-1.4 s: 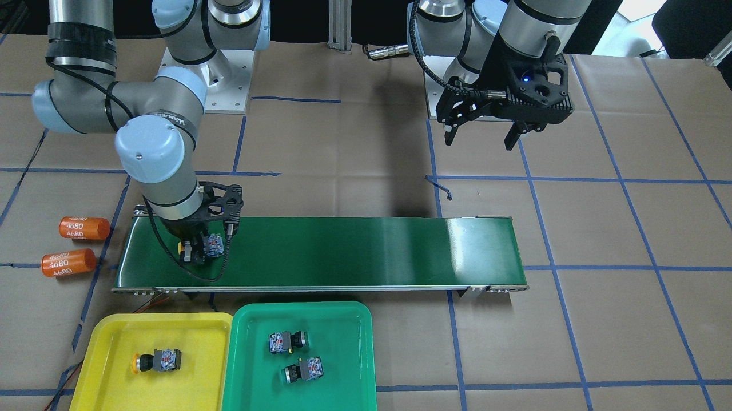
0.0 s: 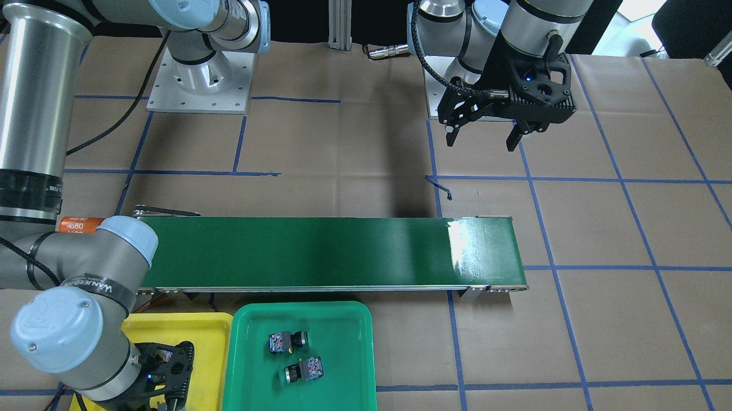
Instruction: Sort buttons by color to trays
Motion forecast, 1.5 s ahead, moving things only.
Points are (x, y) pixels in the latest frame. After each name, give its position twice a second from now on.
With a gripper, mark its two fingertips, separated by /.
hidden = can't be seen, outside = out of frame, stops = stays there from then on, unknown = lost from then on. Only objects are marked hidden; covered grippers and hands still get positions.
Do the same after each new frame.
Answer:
robot's right gripper: (163, 387)/outside (177, 303)/(143, 354) (187, 228)/(131, 254) (191, 174)/(132, 175)

